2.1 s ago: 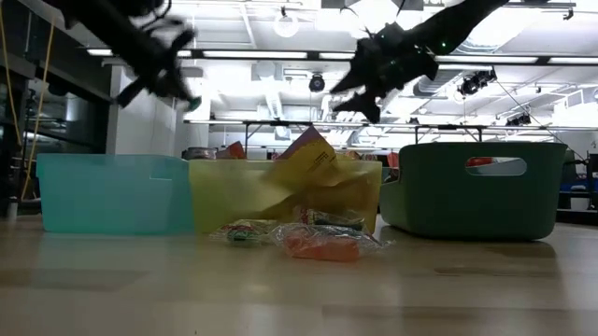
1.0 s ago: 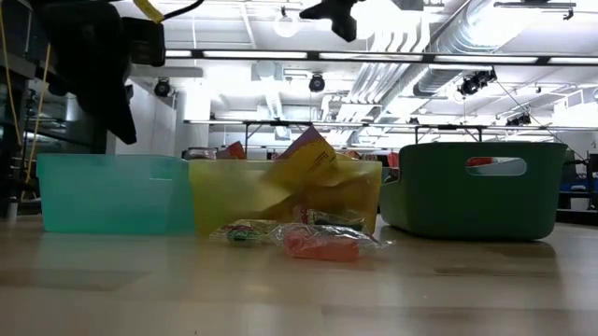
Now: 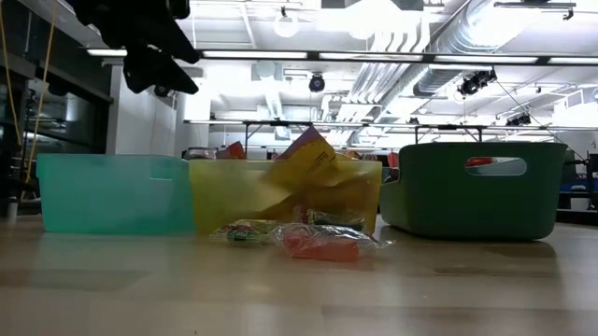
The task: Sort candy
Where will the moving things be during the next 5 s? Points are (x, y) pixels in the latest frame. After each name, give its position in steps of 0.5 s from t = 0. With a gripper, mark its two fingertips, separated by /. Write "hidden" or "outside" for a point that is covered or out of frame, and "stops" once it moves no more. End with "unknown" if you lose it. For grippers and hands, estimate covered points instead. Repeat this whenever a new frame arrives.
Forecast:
red wrapped candy: (325, 244) (325, 244) (325, 244) (325, 243) (280, 234) (204, 221) (144, 211) (150, 216) stops
robot's left gripper: (197, 90)/(198, 62) (190, 91)/(183, 64) (185, 106)/(180, 88) (188, 105)/(184, 89) (201, 13)/outside outside outside outside outside outside outside
robot's right gripper: outside outside (320, 193)/(344, 200) (362, 270)/(376, 259) (258, 80)/(259, 81) (152, 121)/(153, 122) (152, 87)/(180, 107) outside/(490, 40) outside outside outside

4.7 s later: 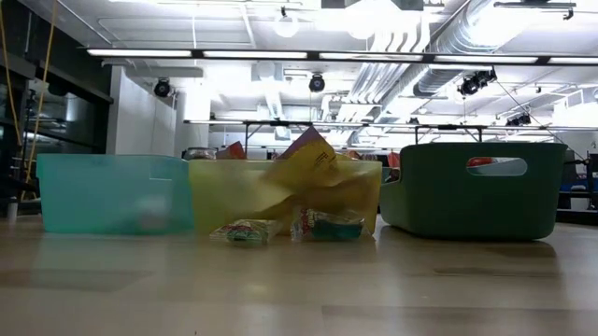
robot's left gripper: outside outside outside outside outside (180, 74)/(196, 68) (87, 155)/(116, 158) (78, 183)/(109, 186) (78, 211)/(106, 214) (127, 187)/(128, 187) (188, 46)/(188, 46)
robot's right gripper: outside outside outside/(234, 2) (166, 51)/(179, 70) outside/(220, 32) (333, 3)/(349, 22) (357, 67)/(366, 74) (349, 60)/(357, 73) (348, 59)/(357, 74) (346, 58)/(356, 73) (324, 11)/(329, 35)

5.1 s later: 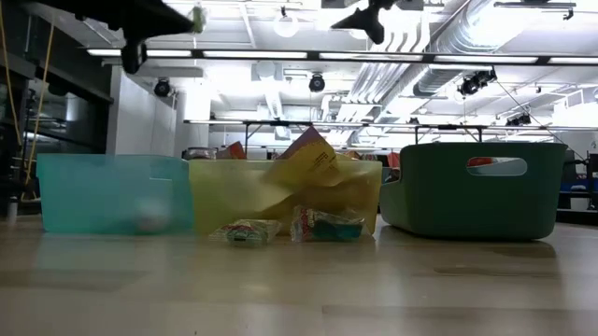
teal candy in printed wrapper: (329, 225) (329, 225) (329, 225) (329, 225) (329, 225) (329, 225) (329, 225) (329, 225) (332, 225) (339, 225) (326, 212)
robot's left gripper: (194, 31)/(194, 31) (165, 72)/(165, 72) (152, 112)/(152, 92) (188, 26)/outside outside outside outside outside outside stops
robot's right gripper: outside/(330, 26) outside outside outside outside outside outside/(317, 25) (326, 80)/(311, 84) (323, 216)/(309, 185) (319, 238)/(316, 214) (298, 204)/(297, 204)

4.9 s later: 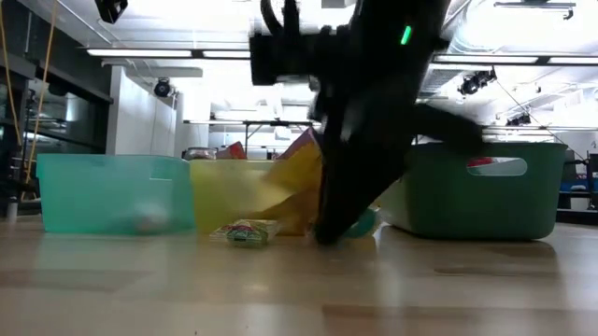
teal candy in printed wrapper: (346, 222) (246, 172) (146, 123) (103, 112) hidden hidden hidden hidden hidden hidden hidden
green wrapped candy: (246, 231) (246, 231) (246, 231) (246, 231) (246, 231) (248, 232) (252, 233) (223, 165) (126, 79) (124, 78) (129, 83)
robot's right gripper: (323, 235)/(323, 234) (170, 67)/(170, 67) (89, 80)/(90, 80) (86, 65)/(117, 83) outside/(161, 39) (206, 111)/(214, 126) (237, 253)/(233, 225) (220, 157)/(220, 157) (90, 26)/(91, 26) (118, 53)/(118, 53) (123, 58)/(123, 58)

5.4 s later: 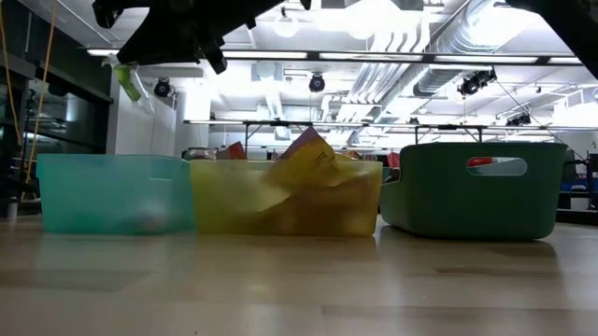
green wrapped candy: (130, 84) (140, 47) (244, 12) (321, 22) (244, 48) (163, 91) hidden hidden hidden hidden hidden
robot's left gripper: (166, 3)/outside outside outside outside outside outside outside (209, 2)/outside (186, 93)/(203, 91) (143, 152)/(164, 154) (120, 194)/(142, 196)
robot's right gripper: (123, 59)/(123, 59) (133, 34)/(133, 34) (249, 5)/(249, 5) (327, 9)/(327, 9) (240, 28)/(240, 28) (162, 68)/(166, 73) (183, 6)/(199, 40) (333, 13)/(343, 29) (380, 43)/(389, 56) (376, 46)/(382, 60) (376, 54)/(383, 67)

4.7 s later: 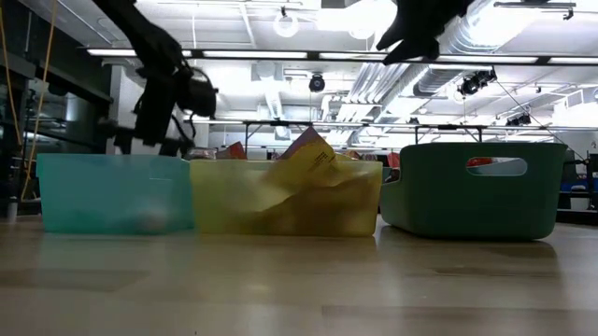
robot's left gripper: (130, 171)/(152, 174) (114, 200)/(136, 202) (102, 186)/(123, 187) (104, 197)/(111, 197) (160, 151)/(160, 151) (157, 142)/(157, 142) (94, 102)/(94, 102) (31, 91)/(31, 91) (24, 57)/(24, 57) outside outside
robot's right gripper: (377, 50)/(383, 64) (376, 56)/(384, 70) (381, 64)/(390, 77) (388, 69)/(397, 83) (386, 67)/(393, 80) (387, 67)/(393, 80) (385, 68)/(392, 79) (384, 67)/(392, 79) (383, 66)/(391, 78) (381, 61)/(388, 75) (376, 57)/(386, 73)

